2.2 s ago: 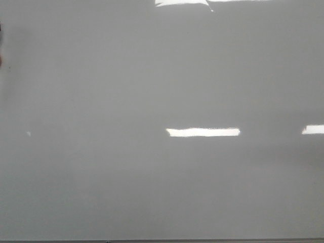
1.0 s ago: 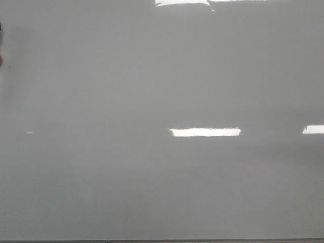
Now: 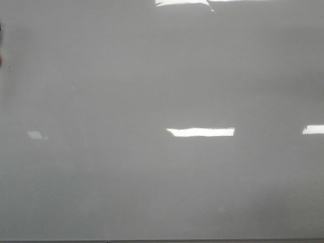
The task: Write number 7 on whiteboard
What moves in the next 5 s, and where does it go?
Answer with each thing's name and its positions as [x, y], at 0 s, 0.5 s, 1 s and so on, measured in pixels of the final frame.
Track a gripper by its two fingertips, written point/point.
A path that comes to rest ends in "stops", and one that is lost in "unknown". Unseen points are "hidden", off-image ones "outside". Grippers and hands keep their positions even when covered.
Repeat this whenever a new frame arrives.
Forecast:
whiteboard marker with red magnet: [0, 59] [0, 59] [0, 59] [0, 59] hidden hidden hidden hidden hidden [71, 47] [128, 96]
left gripper: outside outside outside outside outside [7, 79]/[6, 65] outside outside outside [50, 93]/[63, 79] [95, 145]/[109, 132]

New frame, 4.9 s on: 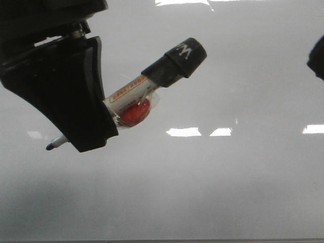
whiteboard marker with red magnet: [127, 97] [135, 90] [138, 88] [136, 88] [204, 56] [290, 15] [245, 3] [208, 20] [228, 33] [212, 75] [206, 53]
left gripper: [93, 147]/[107, 134] [102, 138]/[116, 126] [104, 137]/[118, 125] [103, 138]/[117, 125] outside outside outside outside outside outside outside
right gripper: [321, 77]/[311, 61] [233, 78]/[208, 55] [185, 91]/[161, 67] [183, 85]/[158, 62] outside outside [263, 2]/[257, 0] [229, 20]/[222, 11] [249, 36]/[242, 25] [246, 87]/[234, 73] [282, 65]/[255, 43]

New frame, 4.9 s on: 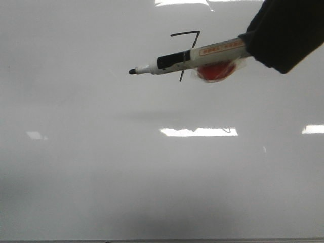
whiteboard marker with red magnet: [207, 56] [204, 41] [203, 38] [200, 39] [108, 30] hidden hidden hidden hidden hidden hidden
left gripper: outside [148, 68]/[170, 39] [165, 88]/[182, 61] [167, 89]/[183, 64] [80, 63]/[92, 45] outside outside outside outside outside outside
right gripper: [277, 68]/[251, 46] [301, 56]/[269, 34] [306, 54]/[272, 31] [312, 57]/[271, 32] outside outside outside outside outside outside outside

